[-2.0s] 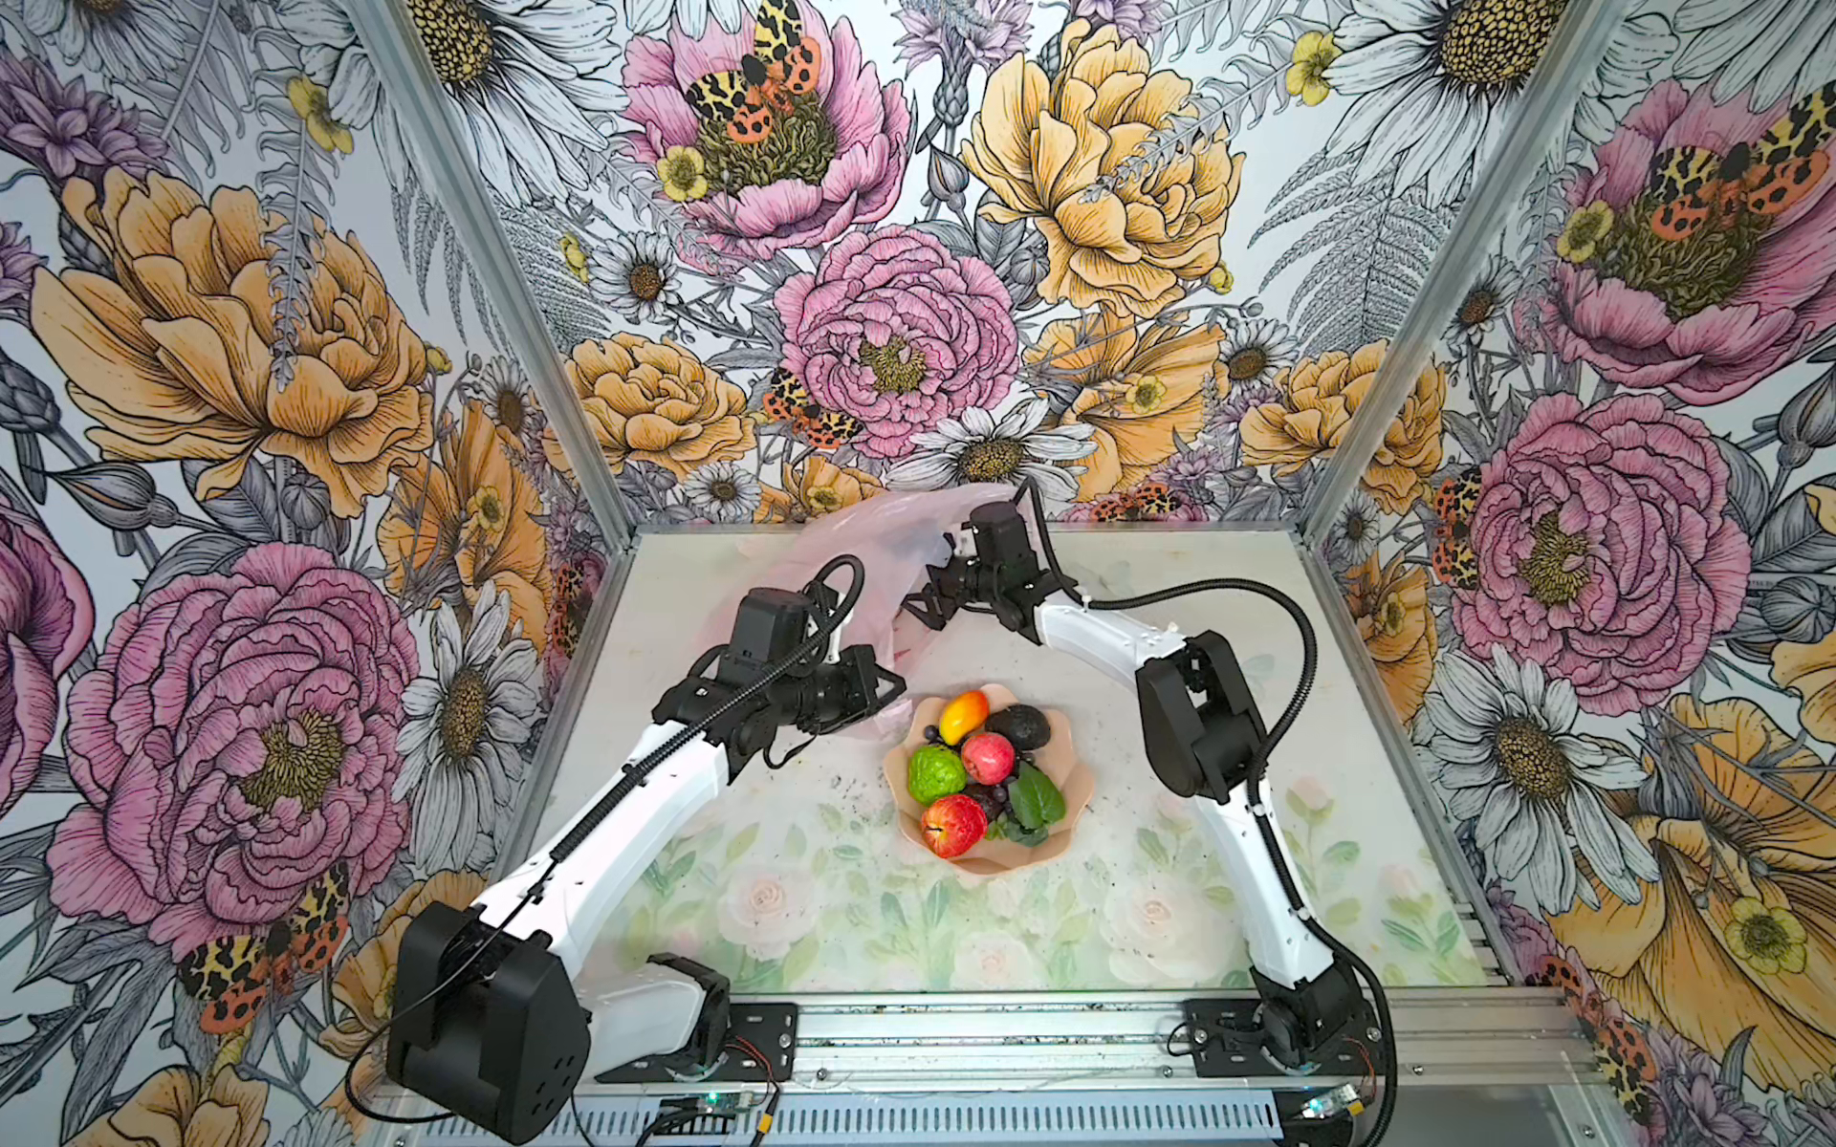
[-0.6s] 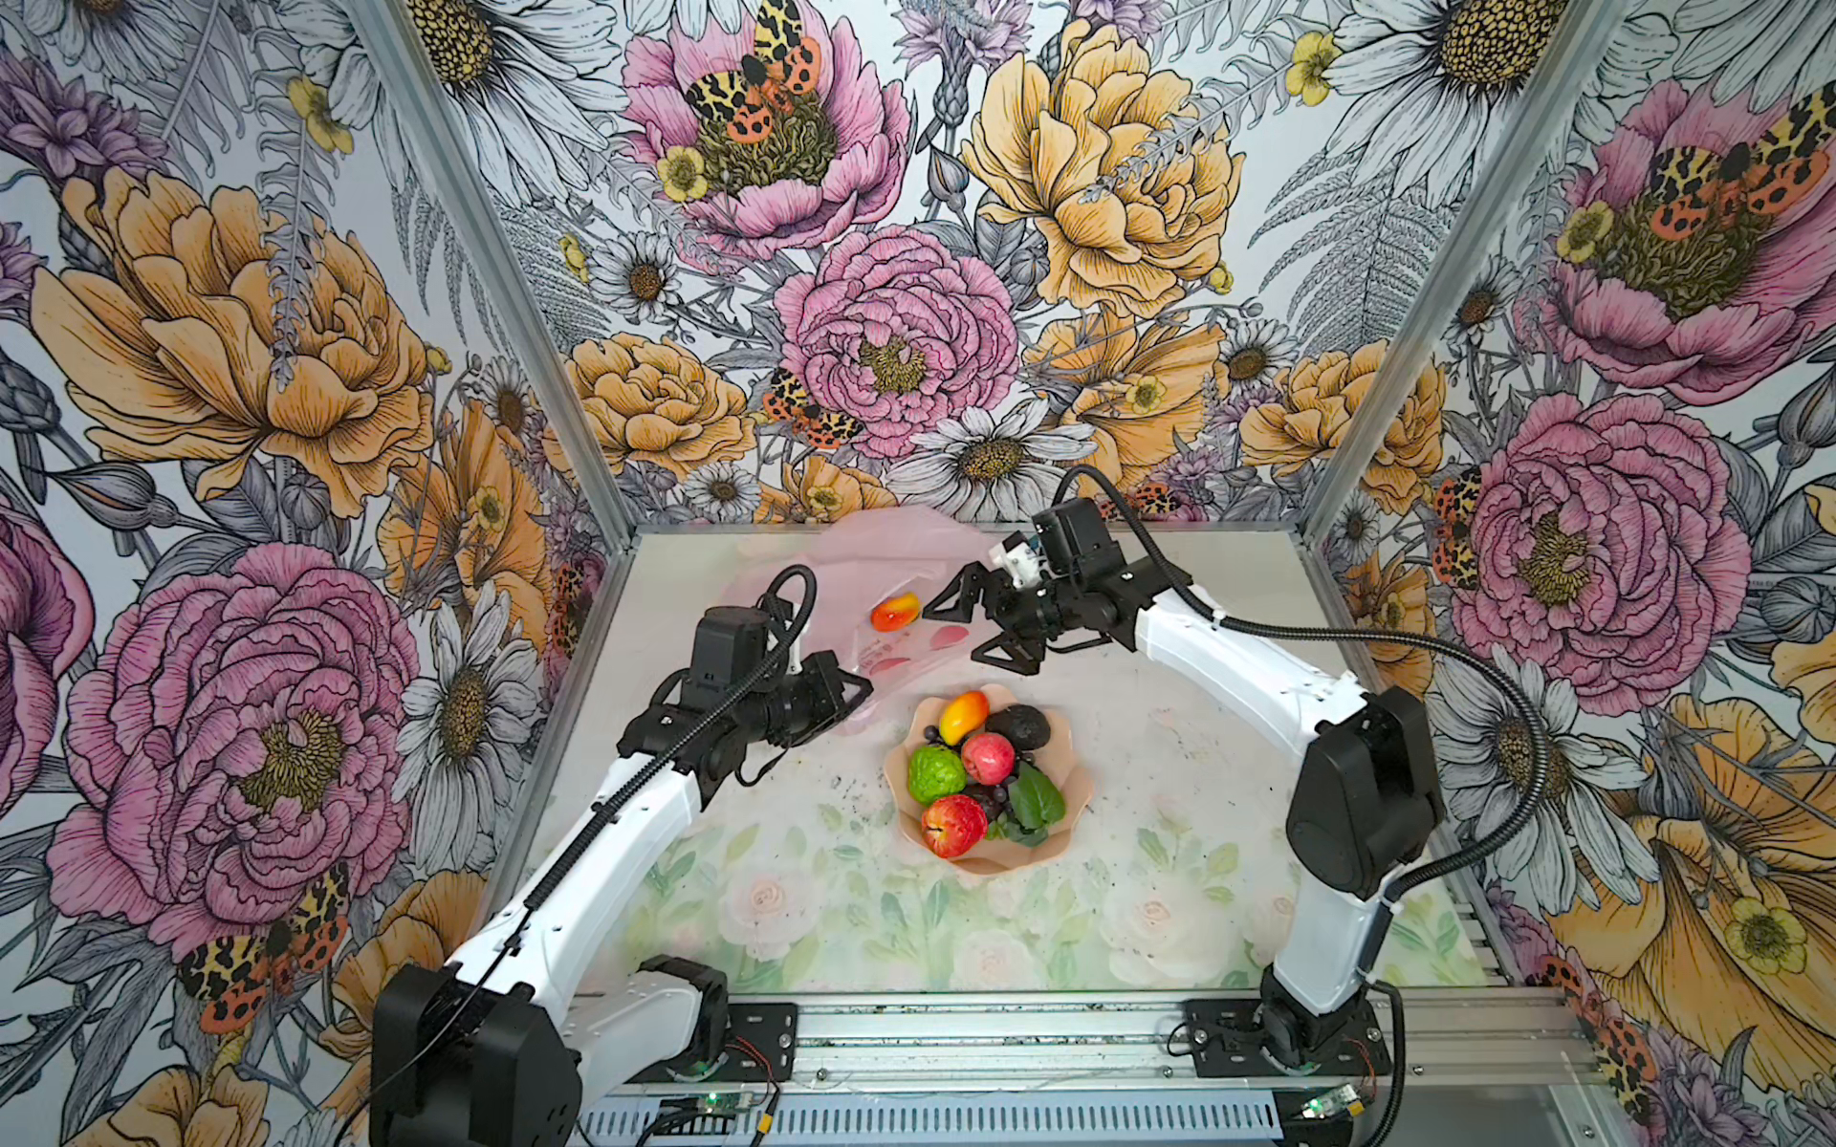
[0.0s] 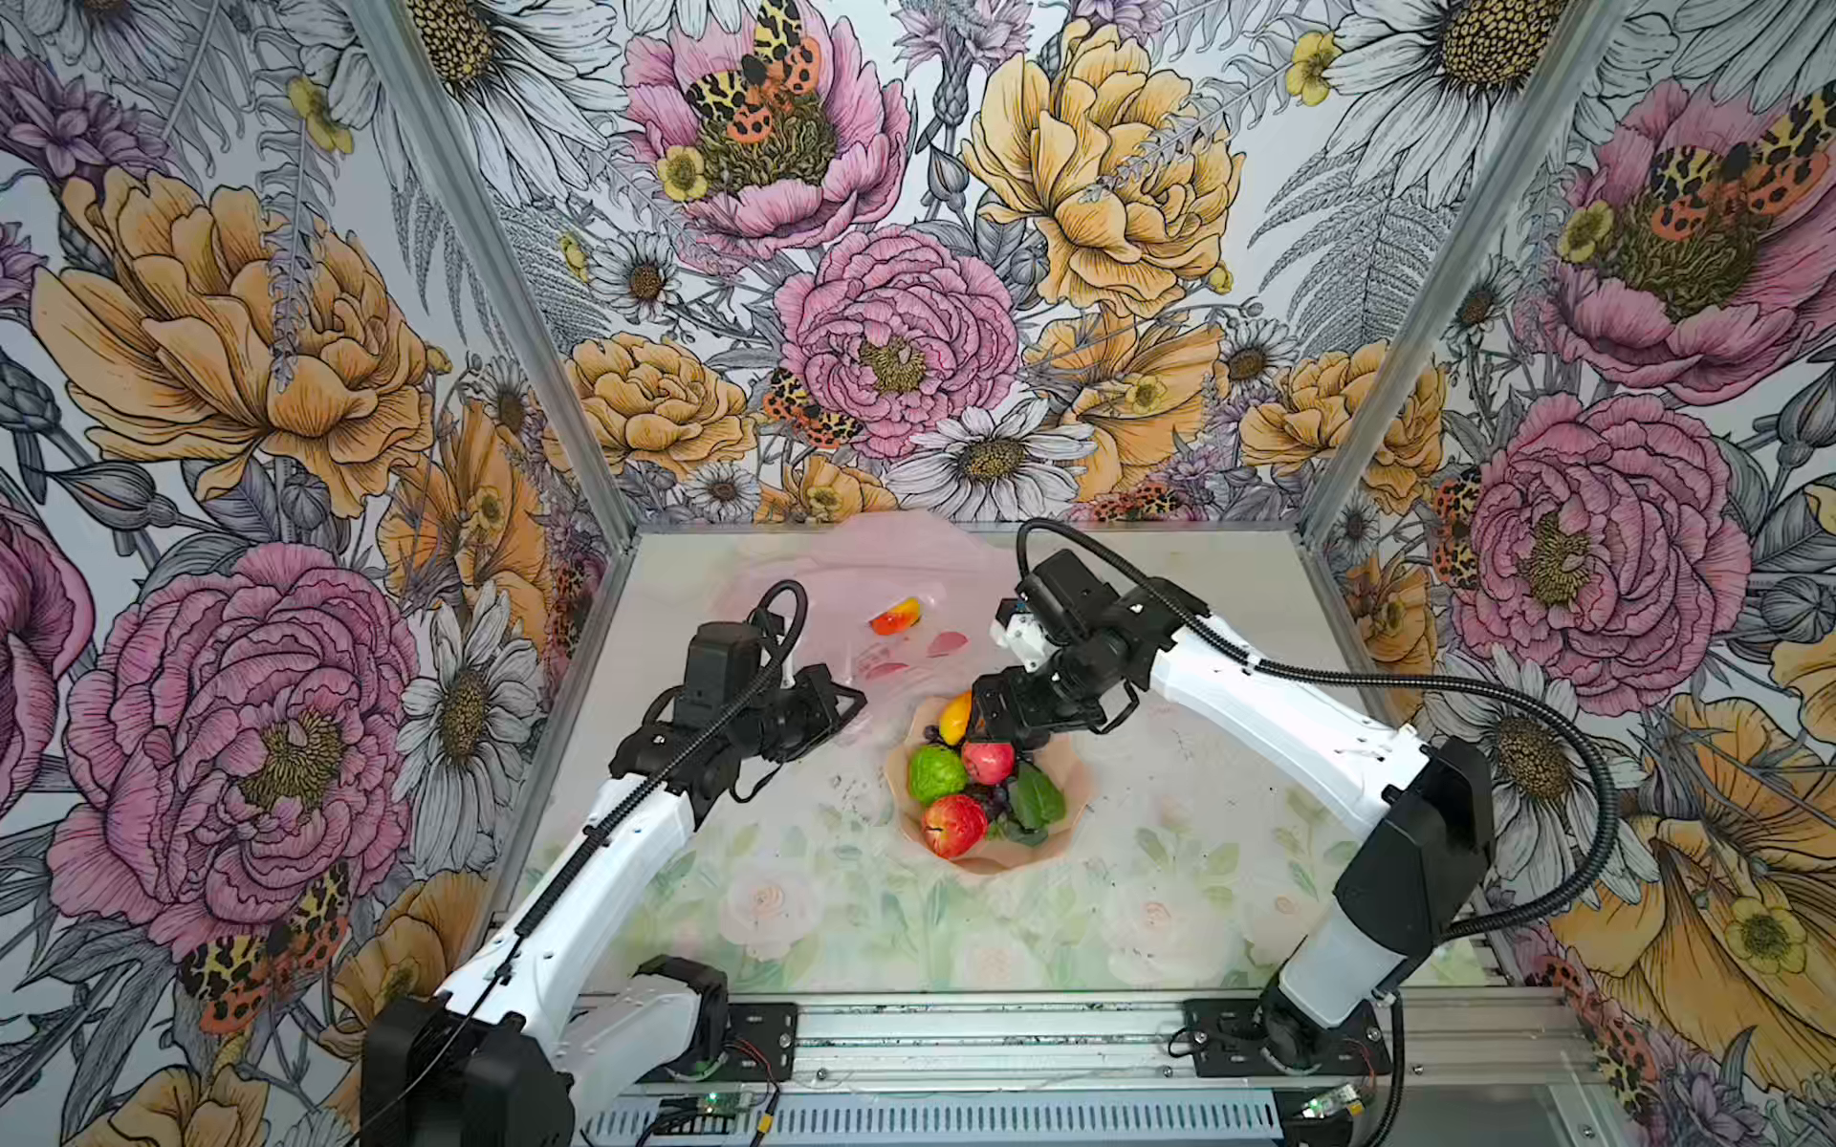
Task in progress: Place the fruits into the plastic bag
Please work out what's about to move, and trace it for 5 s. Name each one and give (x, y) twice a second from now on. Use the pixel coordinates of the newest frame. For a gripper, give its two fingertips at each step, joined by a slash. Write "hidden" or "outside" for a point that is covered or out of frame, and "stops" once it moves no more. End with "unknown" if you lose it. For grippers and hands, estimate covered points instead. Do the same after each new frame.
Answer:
pinkish-red apple: (987, 757) (987, 757) (987, 757) (987, 758) (986, 760) (985, 752) (990, 737) (998, 728) (981, 694) (939, 650) (891, 629)
robot's right gripper: (971, 735)/(1039, 726) (969, 760)/(1030, 737) (964, 760)/(1015, 741) (970, 762)/(1013, 745) (974, 763)/(1010, 749) (977, 753)/(1009, 741) (991, 729)/(1022, 727) (996, 725)/(1023, 737) (981, 688)/(999, 713) (946, 646)/(959, 673) (879, 622)/(894, 647)

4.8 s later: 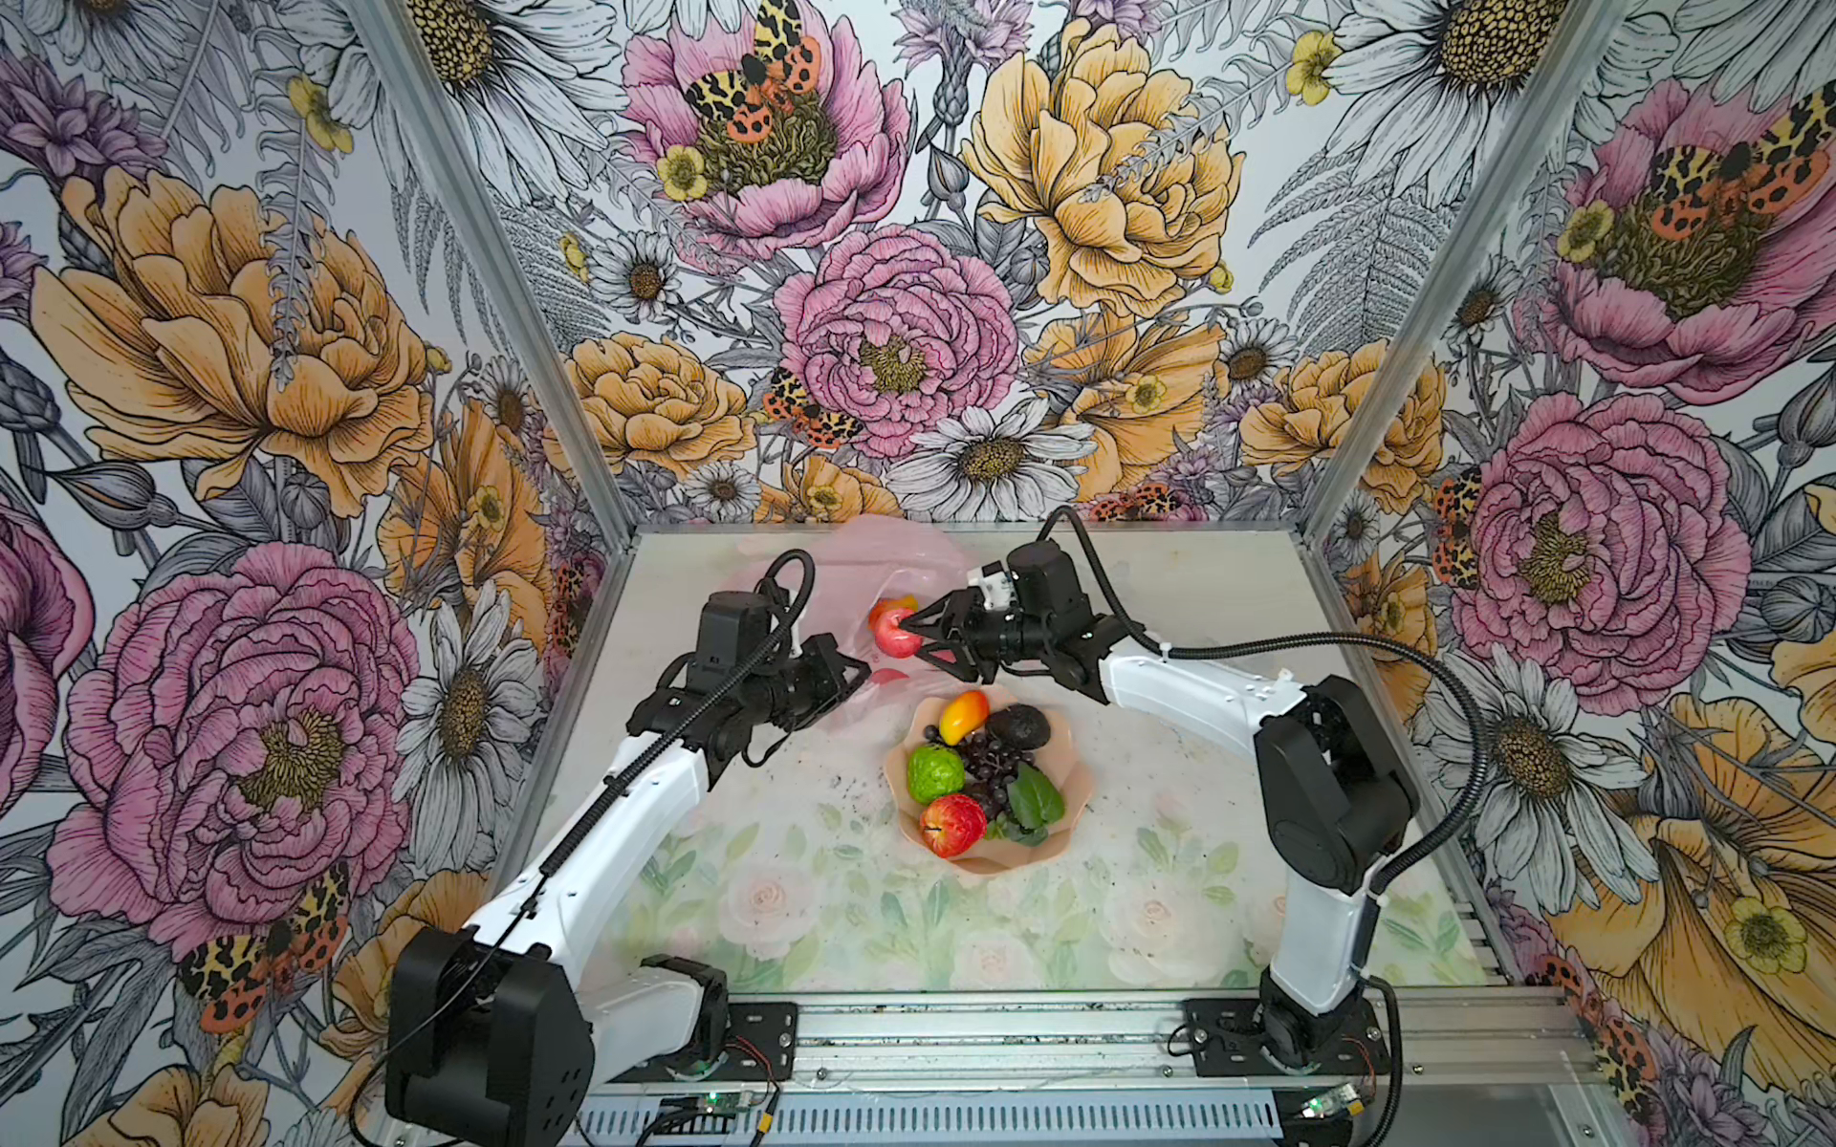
pink plastic bag: (872, 611) (855, 614) (847, 618) (843, 617) (885, 605) (916, 599) stops
small red-orange mango: (892, 614) hidden hidden hidden (898, 608) (917, 610) stops
robot's left gripper: (868, 671)/(869, 670) (873, 661)/(874, 660) (880, 656)/(881, 656) (880, 657)/(881, 656) (870, 659)/(871, 658) (870, 663)/(871, 662) (889, 674)/(890, 673) (888, 680)/(889, 679) (904, 678)/(905, 677) stops
robot's right gripper: (902, 625)/(916, 651) (859, 618)/(875, 644) (840, 609)/(855, 637) (829, 577)/(847, 615) (962, 532)/(978, 571) (1019, 545)/(1035, 585) (1020, 549)/(1036, 589) (1002, 573)/(1020, 618) (995, 613)/(1018, 666) (1007, 632)/(1028, 679) (1032, 657)/(1062, 675)

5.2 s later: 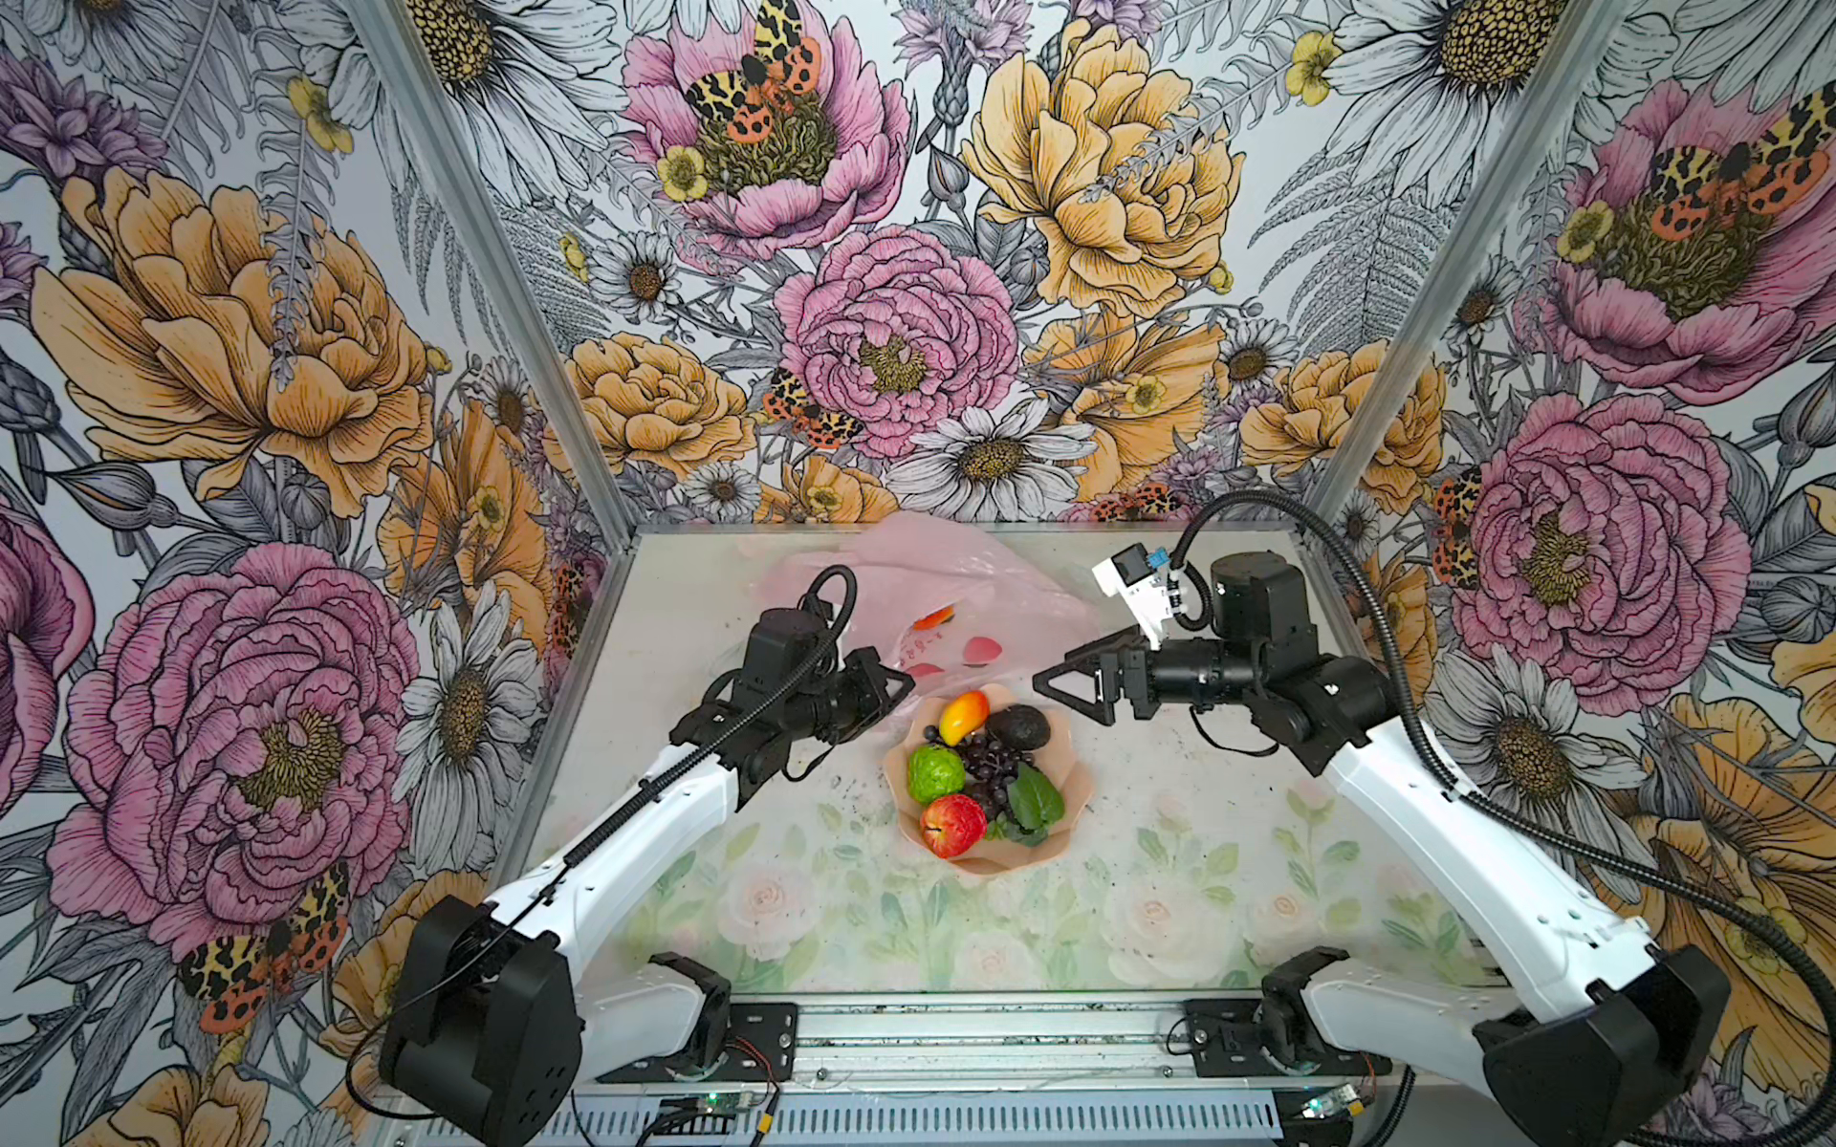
robot's left gripper: (912, 684)/(913, 683) (909, 689)/(910, 688) (903, 690)/(904, 689) (892, 688)/(894, 687) (887, 690)/(888, 689) stops
robot's right gripper: (1033, 683)/(1064, 663) (1038, 792)/(1046, 701) (1008, 838)/(999, 747) (984, 856)/(973, 777) (968, 865)/(955, 790) (963, 866)/(949, 793) (956, 867)/(942, 796) (954, 867)/(941, 802) (951, 850)/(944, 815) (968, 850)/(961, 794) (988, 857)/(980, 796)

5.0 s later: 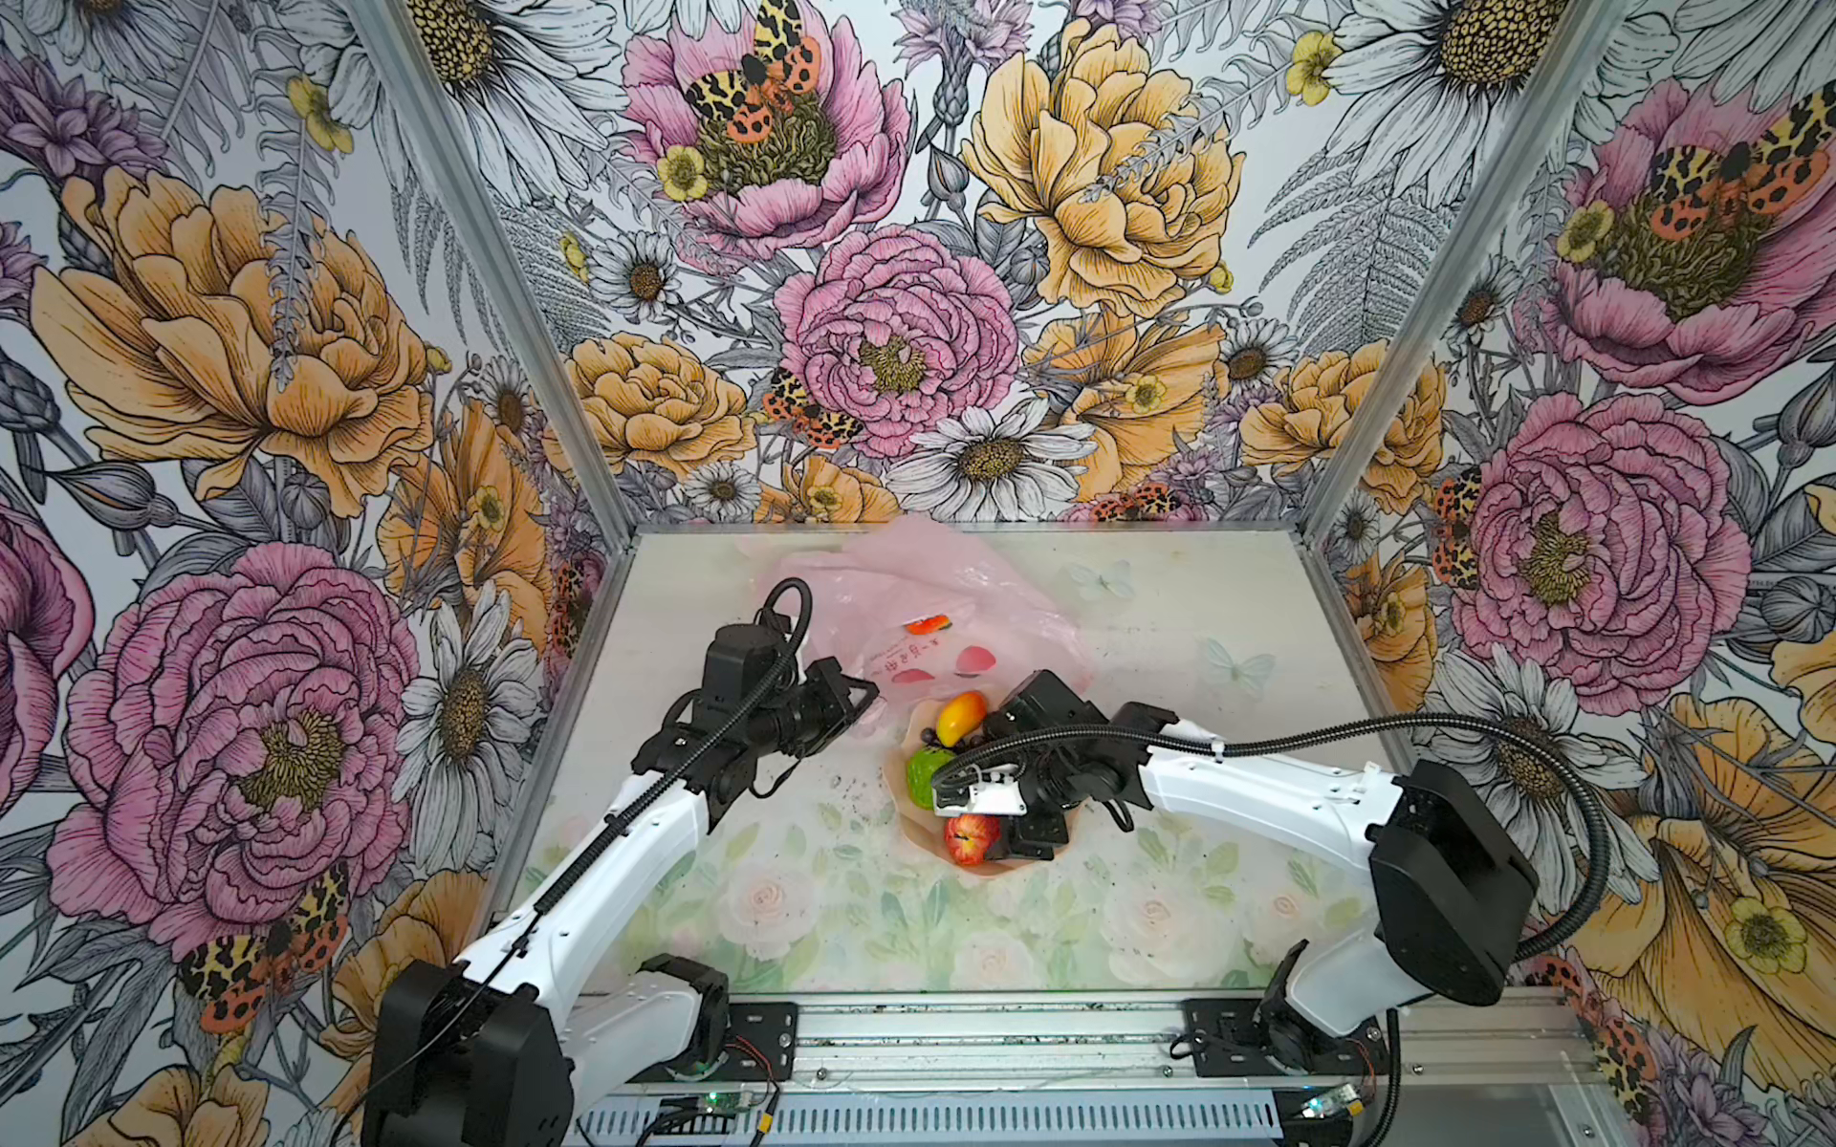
red-yellow apple: (973, 837) (968, 836) (966, 833) (964, 829) (972, 766) (952, 681) (925, 648) (912, 645) hidden hidden hidden
robot's right gripper: (988, 857)/(980, 796) (977, 859)/(968, 796) (967, 866)/(958, 803) (963, 861)/(957, 808) (970, 791)/(980, 745) (931, 673)/(958, 656) (905, 643)/(935, 642) (890, 625)/(926, 633) (887, 579)/(940, 587) (930, 564)/(989, 554) (1017, 631)/(1077, 617)

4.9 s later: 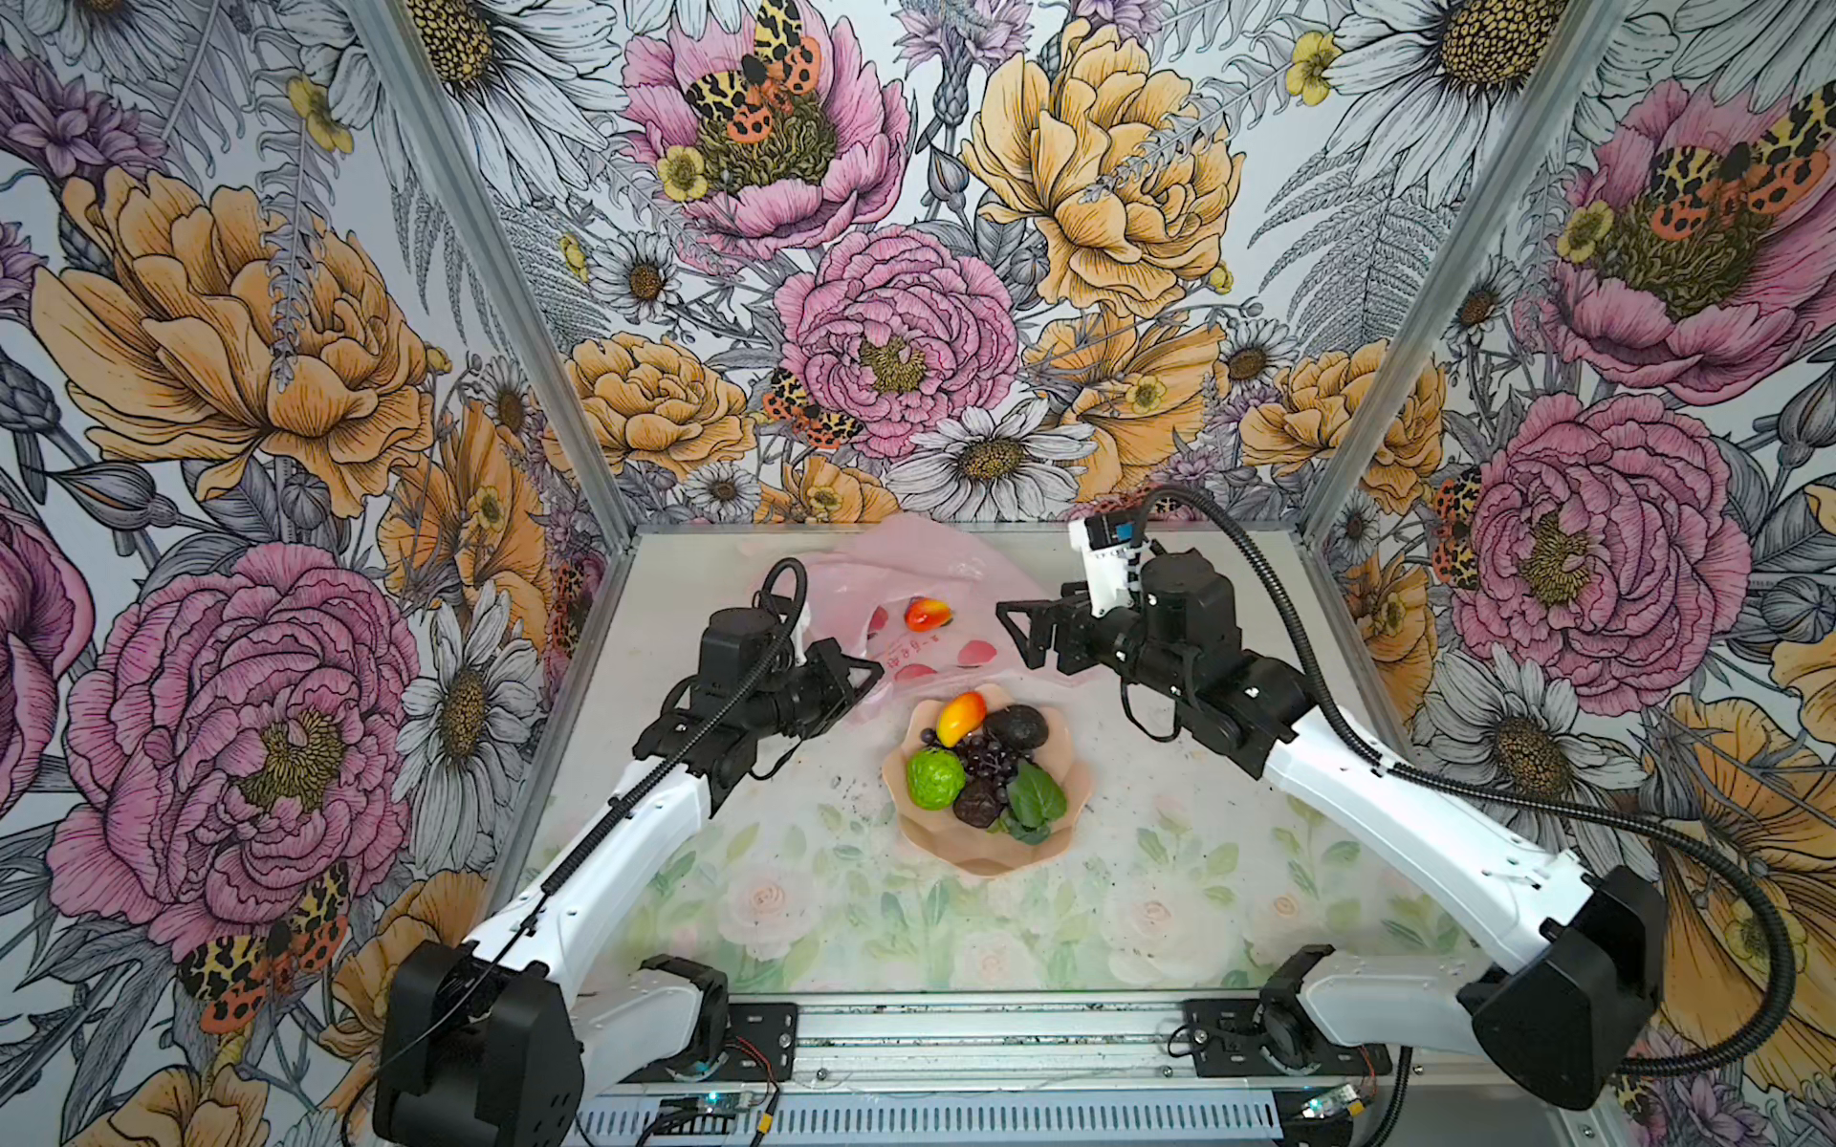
bumpy light green fruit: (935, 777) (935, 777) (935, 777) (935, 777) (935, 777) (938, 774) (945, 767) (952, 760) (951, 737) (925, 694) (913, 665)
robot's right gripper: (1000, 607)/(1063, 591) (1014, 734)/(1061, 735) (950, 769)/(1000, 772) (923, 777)/(972, 780) (914, 777)/(963, 780) (917, 775)/(958, 777) (924, 766)/(964, 769) (941, 759)/(981, 767) (941, 729)/(978, 741) (909, 680)/(945, 694) (897, 661)/(932, 677)

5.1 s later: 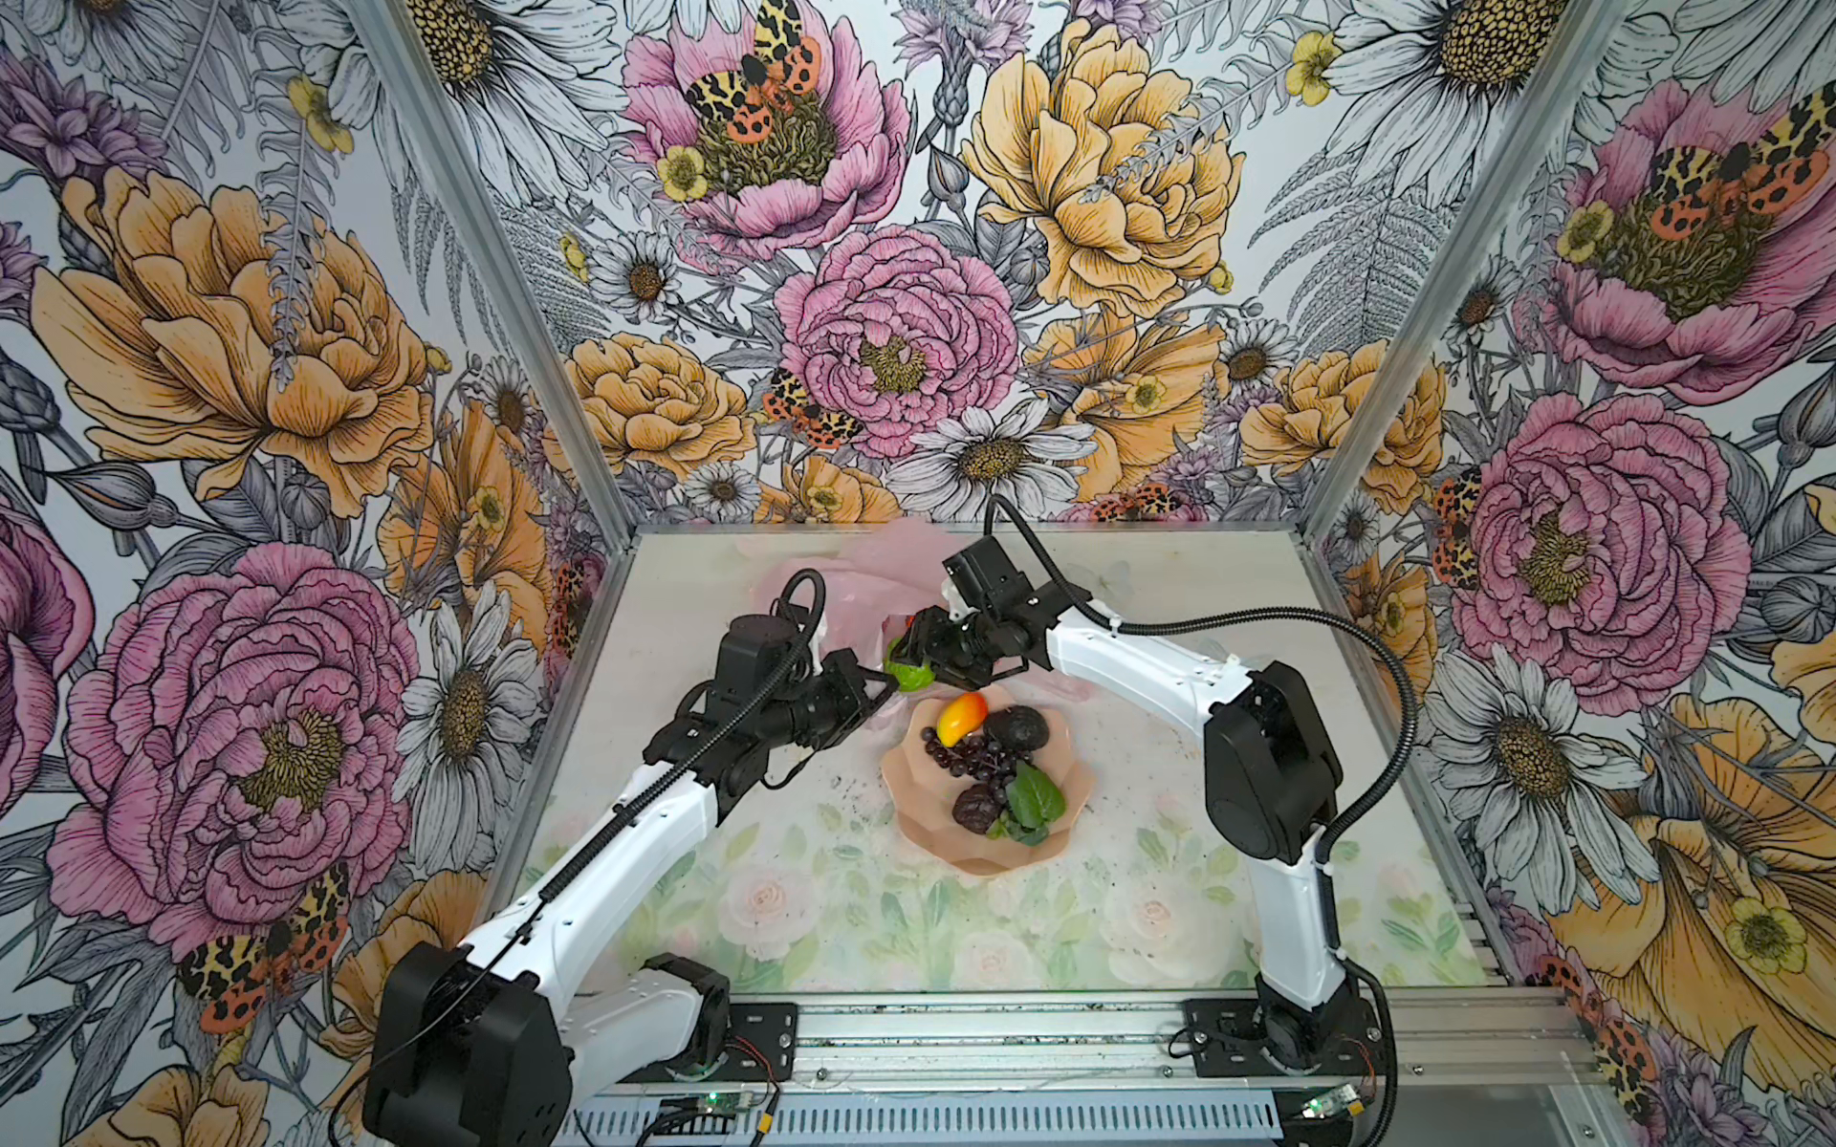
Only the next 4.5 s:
robot's right gripper: (897, 655)/(931, 672) (901, 646)/(930, 670) (868, 594)/(906, 635) (898, 556)/(933, 597) (949, 551)/(989, 592) (953, 612)/(1002, 641) (943, 671)/(999, 680) (928, 703)/(986, 703) (931, 718)/(989, 710) (933, 729)/(990, 715)

